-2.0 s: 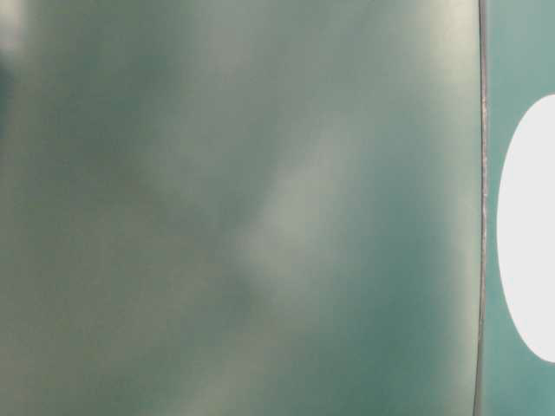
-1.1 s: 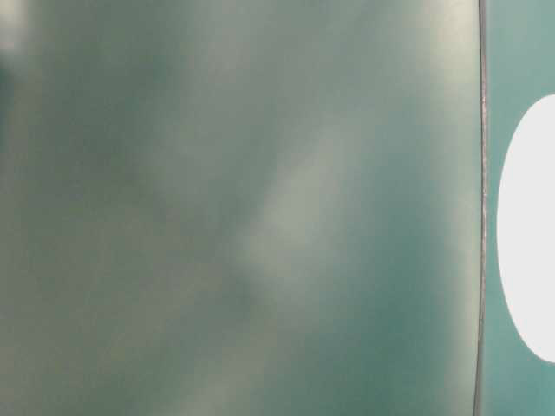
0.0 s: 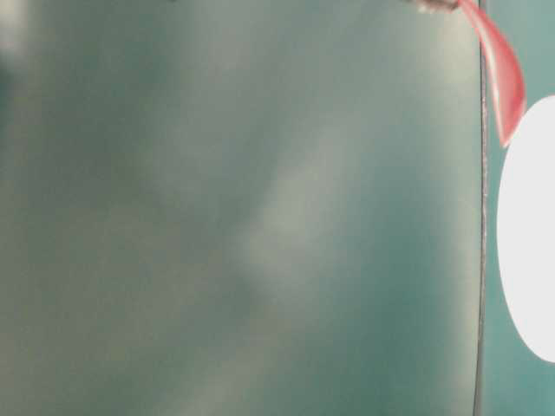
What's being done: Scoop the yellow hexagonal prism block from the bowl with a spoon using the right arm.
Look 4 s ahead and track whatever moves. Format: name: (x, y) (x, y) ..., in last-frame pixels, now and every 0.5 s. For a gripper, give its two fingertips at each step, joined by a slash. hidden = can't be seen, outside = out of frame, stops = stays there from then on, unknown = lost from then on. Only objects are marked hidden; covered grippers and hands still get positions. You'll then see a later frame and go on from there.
red plastic spoon: (484, 35) (494, 63) (505, 92) (515, 121) (519, 153) (513, 190) (487, 206) (438, 208) (390, 211)
black robot gripper: (454, 6)/(460, 0) (474, 47)/(480, 38) (495, 87)/(500, 76) (515, 128)/(521, 114) (521, 158)/(525, 146) (511, 192)/(516, 182) (481, 204)/(487, 193) (428, 197)/(434, 186) (376, 191)/(383, 179)

